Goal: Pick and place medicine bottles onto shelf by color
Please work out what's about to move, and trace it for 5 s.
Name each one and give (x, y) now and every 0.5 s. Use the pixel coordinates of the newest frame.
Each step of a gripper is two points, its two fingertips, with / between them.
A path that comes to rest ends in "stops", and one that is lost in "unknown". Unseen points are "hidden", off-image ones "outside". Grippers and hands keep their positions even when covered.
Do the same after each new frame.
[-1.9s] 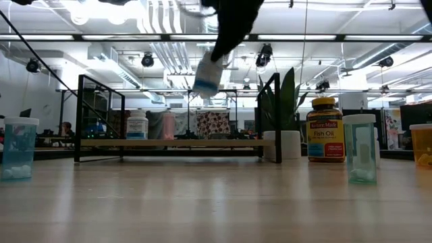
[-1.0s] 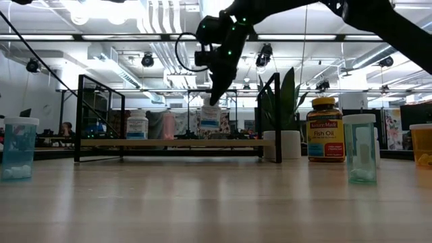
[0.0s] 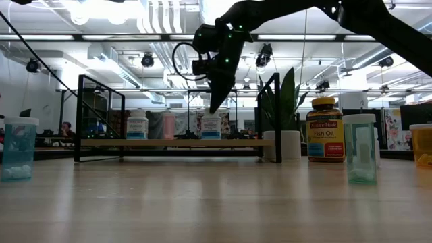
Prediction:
robot's right gripper: (213, 108)/(213, 107) (211, 92)/(210, 92) (212, 120)/(212, 120) (213, 120)/(213, 120) (215, 119)/(215, 119) (211, 118)/(211, 118) (212, 118)/(212, 118) (211, 80)/(211, 80) (218, 48)/(218, 48) (250, 39)/(250, 39) (272, 39)/(272, 39)

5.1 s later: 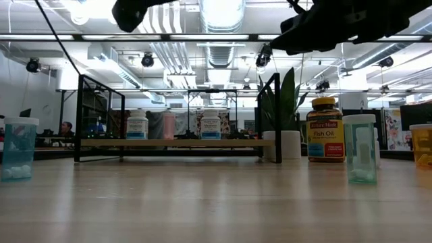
translucent blue pill vial: (19, 149) (19, 149) (19, 149) (19, 149) (19, 149) (19, 149) (69, 128) (120, 106) (145, 102) (132, 115) (126, 123)
robot's left gripper: outside (90, 57)/(84, 43) (34, 96)/(11, 88) (32, 119)/outside (29, 126)/outside (23, 126)/(9, 125) (63, 89)/(54, 83) (141, 65)/(140, 62) (142, 92)/(144, 92) (125, 106)/(129, 107) (122, 112)/(125, 113)
robot's right gripper: (273, 42)/(273, 42) (275, 46)/(275, 46) (276, 48)/(276, 49) (277, 51)/(277, 51) (277, 51)/(277, 51) (277, 51)/(277, 51) (279, 55)/(279, 55) stops

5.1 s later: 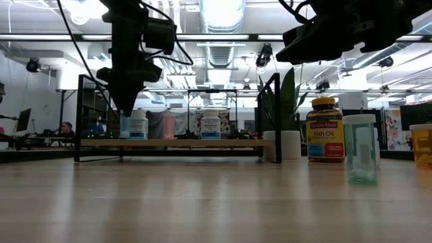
robot's left gripper: (122, 113)/(126, 114) (123, 112)/(127, 113) (125, 112)/(129, 113) (126, 112)/(129, 113) (125, 112)/(131, 114) (142, 99)/(148, 98) (134, 116)/(136, 117) (128, 117)/(129, 117) (144, 100)/(145, 100) (179, 24)/(180, 19) outside

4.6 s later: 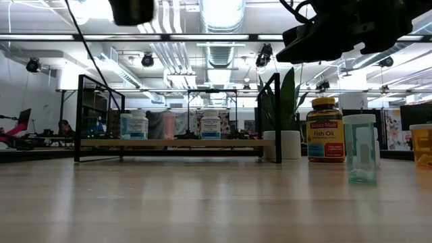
translucent pink pill vial: hidden hidden hidden hidden hidden hidden hidden hidden (107, 87) (138, 101) (145, 113)
robot's left gripper: outside outside outside outside outside outside outside (17, 62)/(13, 50) (123, 81)/(121, 77) (142, 94)/(140, 95) (144, 104)/(141, 105)

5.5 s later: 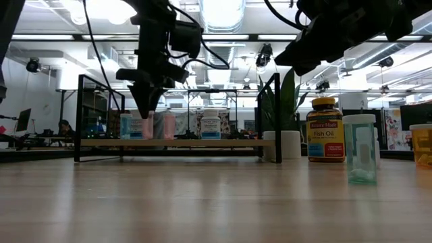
robot's left gripper: (148, 115)/(144, 116) (147, 116)/(143, 116) (148, 116)/(144, 117) (150, 116)/(146, 117) (153, 116)/(149, 117) (152, 116)/(147, 117) (152, 115)/(148, 116) (154, 105)/(151, 106) (159, 90)/(157, 91) (199, 33)/(196, 30) outside
robot's right gripper: (277, 59)/(277, 59) (277, 59)/(277, 59) (277, 59)/(277, 59) (277, 59)/(277, 59) (277, 59)/(277, 59) (278, 60)/(278, 60) (278, 60)/(278, 60) (278, 61)/(278, 61) (284, 60)/(284, 60) (315, 50)/(315, 50) (344, 39)/(331, 48)

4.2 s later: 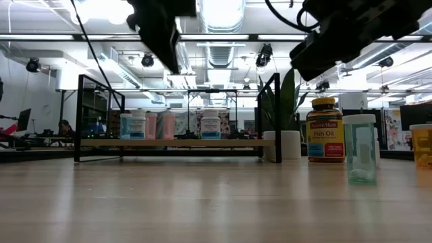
translucent green pill vial: (360, 148) (360, 148) (360, 148) (360, 148) (360, 149) (321, 111) (240, 80) (199, 89) (192, 107) (189, 113) (191, 118)
robot's left gripper: (176, 73)/(174, 73) (201, 8)/(196, 2) outside outside outside outside outside outside outside stops
robot's right gripper: (295, 62)/(295, 62) (327, 39)/(327, 39) (355, 57)/(327, 71) (376, 130)/(343, 131) (371, 142)/(351, 141) (353, 113)/(336, 116) (231, 59)/(227, 62) (198, 83)/(197, 84) (195, 104)/(194, 104) stops

